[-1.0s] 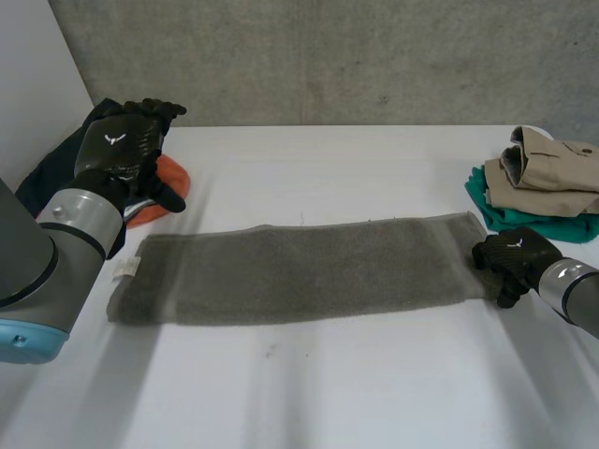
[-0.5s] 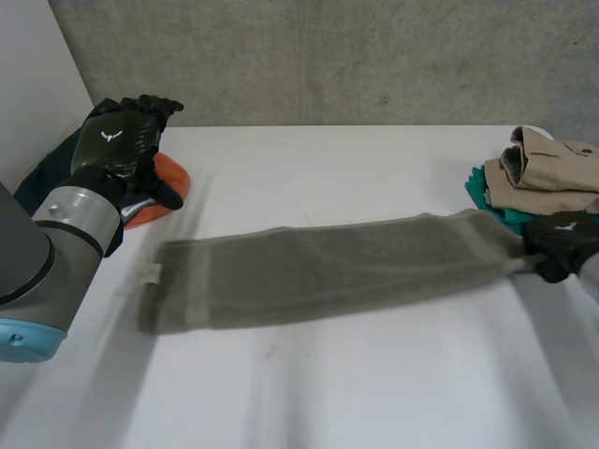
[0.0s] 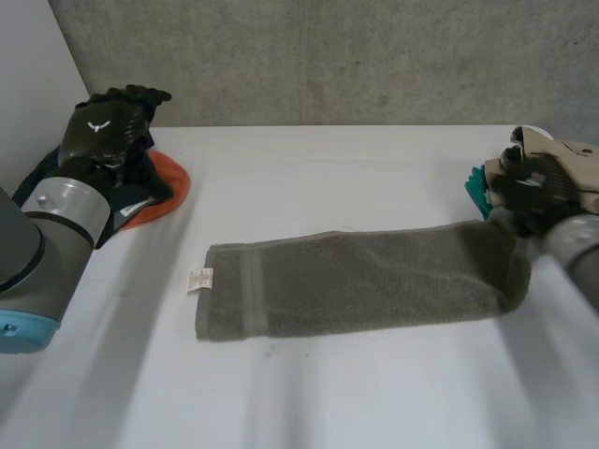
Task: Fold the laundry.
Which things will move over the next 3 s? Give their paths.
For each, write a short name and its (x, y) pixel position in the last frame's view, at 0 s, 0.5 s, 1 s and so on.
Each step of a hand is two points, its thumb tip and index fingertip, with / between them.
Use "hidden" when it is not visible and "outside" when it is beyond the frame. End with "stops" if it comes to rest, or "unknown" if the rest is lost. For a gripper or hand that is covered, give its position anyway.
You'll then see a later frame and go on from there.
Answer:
gray towel with white tag: (370, 280) (395, 279) (395, 279) (395, 279) (388, 279) (390, 279) (362, 279)
left robot hand: (168, 195)/(169, 96) (143, 186)/(143, 89) (159, 194)/(158, 94) (168, 201)/(169, 103) (168, 201)/(169, 102) (170, 203)/(171, 103) (144, 185)/(142, 82)
right robot hand: (518, 228)/(501, 206) (219, 293)/(204, 270) (521, 266)/(490, 197) (594, 308)/(560, 251) (581, 268)/(562, 231) (589, 259)/(580, 235) (459, 225)/(443, 202)

